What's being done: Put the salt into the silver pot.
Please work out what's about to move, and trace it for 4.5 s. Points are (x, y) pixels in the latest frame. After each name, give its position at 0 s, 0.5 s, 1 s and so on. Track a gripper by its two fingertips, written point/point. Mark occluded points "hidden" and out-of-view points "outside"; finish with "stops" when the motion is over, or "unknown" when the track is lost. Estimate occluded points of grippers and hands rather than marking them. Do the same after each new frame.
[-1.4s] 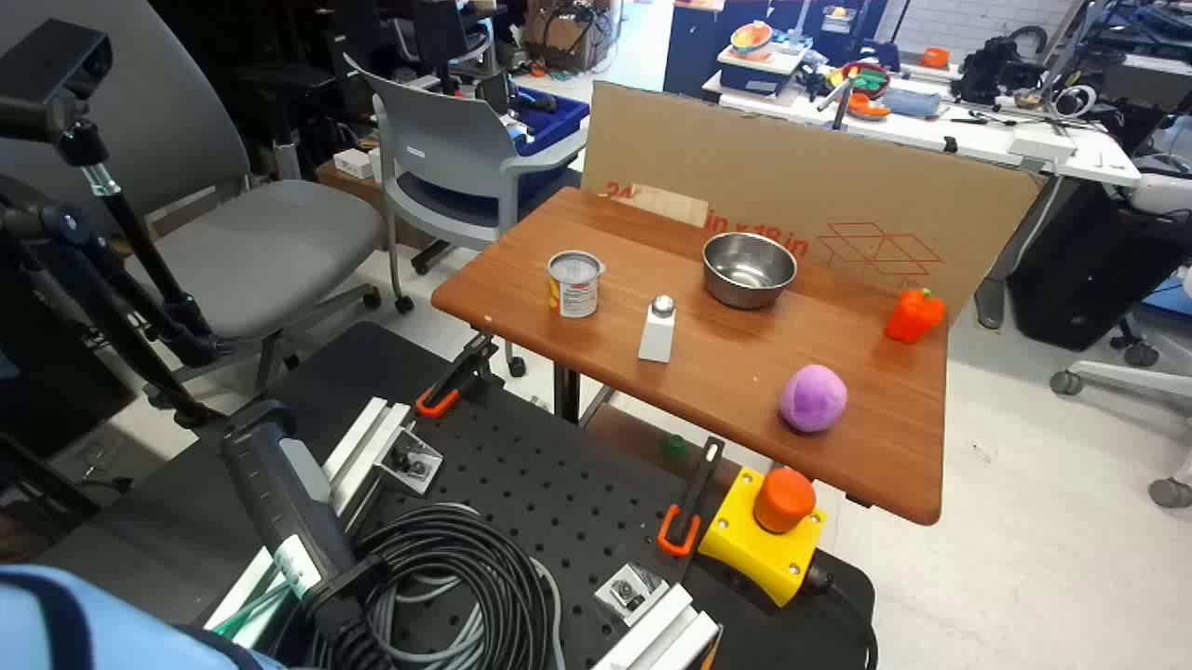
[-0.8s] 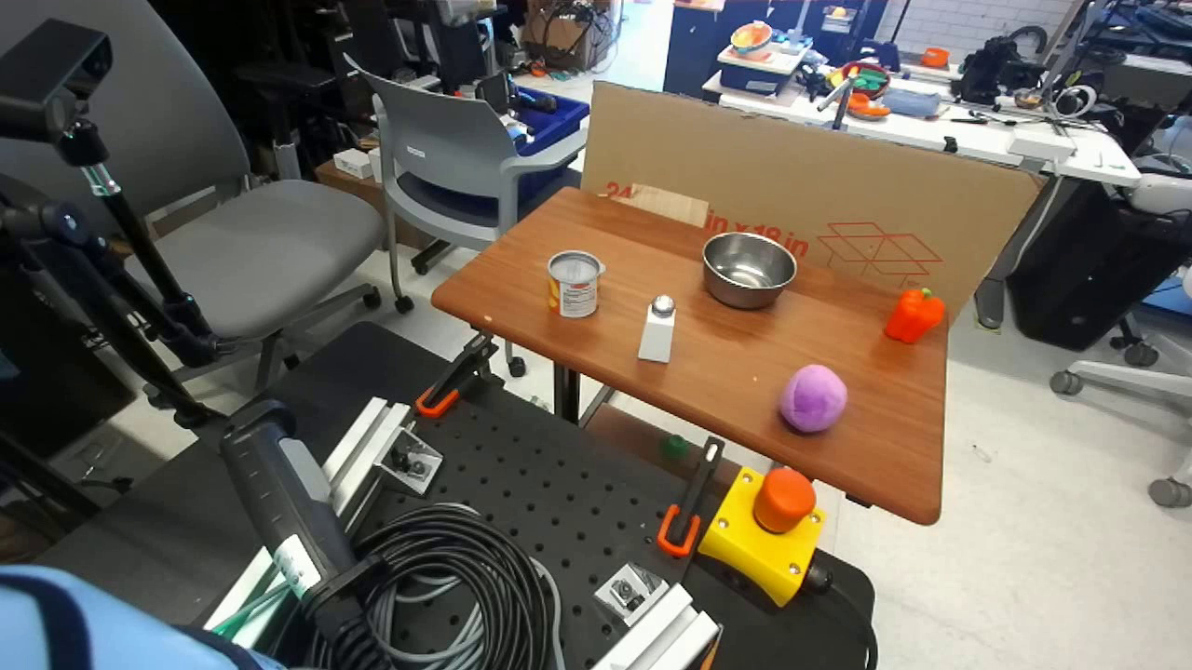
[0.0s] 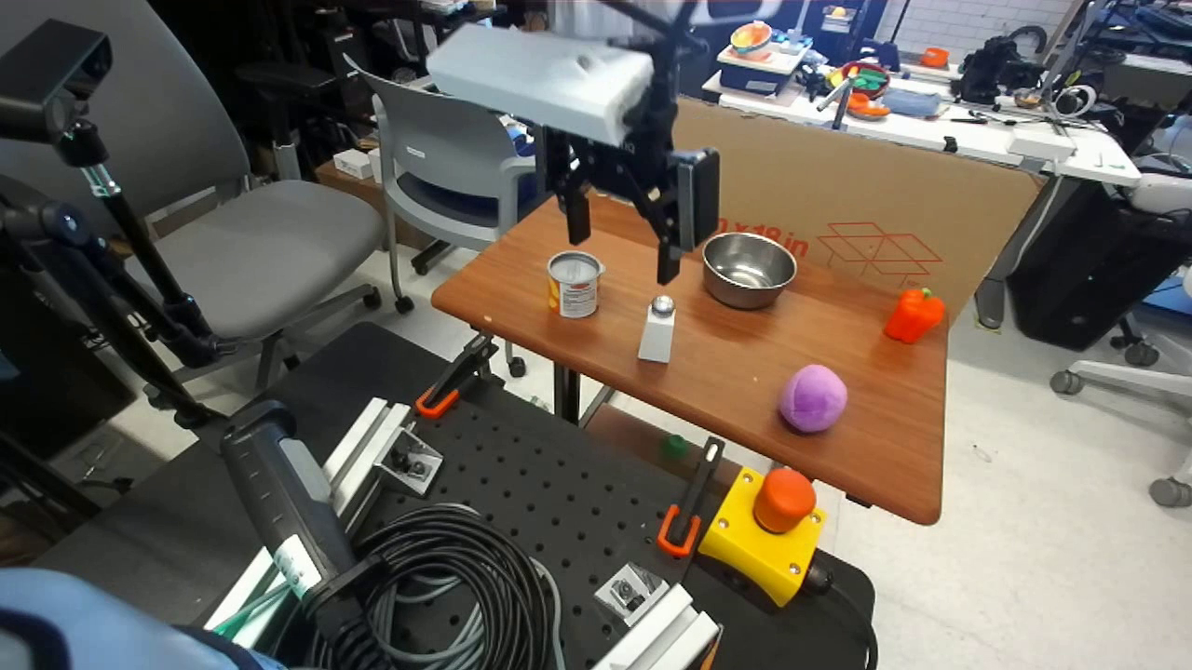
white salt shaker with silver cap: (658, 329) (658, 329) (658, 329) (658, 329) (658, 329) (703, 290) (756, 244) (770, 241) (751, 263) (738, 264)
gripper: (664, 274)/(583, 240) (688, 358)/(602, 330) (677, 336)/(596, 324) (683, 326)/(604, 322) (686, 346)/(631, 343) (683, 326)/(653, 322) (781, 251)/(750, 247) (783, 258)/(754, 253) (756, 286)/(730, 281) (765, 264)/(708, 254)

